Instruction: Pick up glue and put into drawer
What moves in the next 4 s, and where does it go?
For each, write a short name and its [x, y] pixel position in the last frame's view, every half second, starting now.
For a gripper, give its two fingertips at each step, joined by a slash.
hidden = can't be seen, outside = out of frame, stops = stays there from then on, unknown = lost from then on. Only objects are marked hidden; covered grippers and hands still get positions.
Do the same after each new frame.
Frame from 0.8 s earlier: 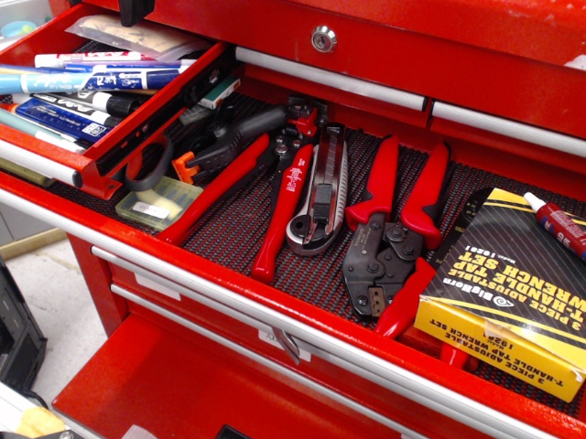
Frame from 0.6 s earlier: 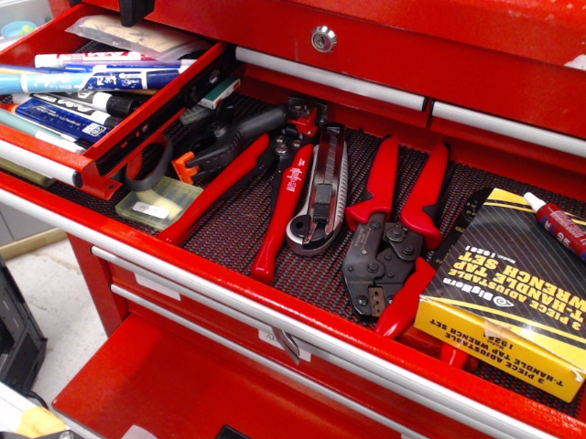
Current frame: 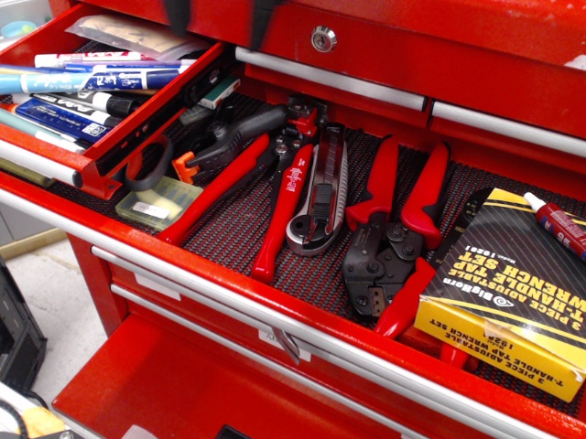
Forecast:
red glue tube with white cap: [562, 228] [562, 228] [562, 228] [562, 228] [562, 230] [563, 236] [552, 232] [547, 225] [444, 156]
black robot gripper: [179, 34]/[255, 49] [367, 80]/[441, 93] [481, 108]/[553, 120] outside outside [529, 241]/[584, 259] [516, 250]/[581, 269] [532, 249]/[568, 240] [439, 180]/[471, 168]

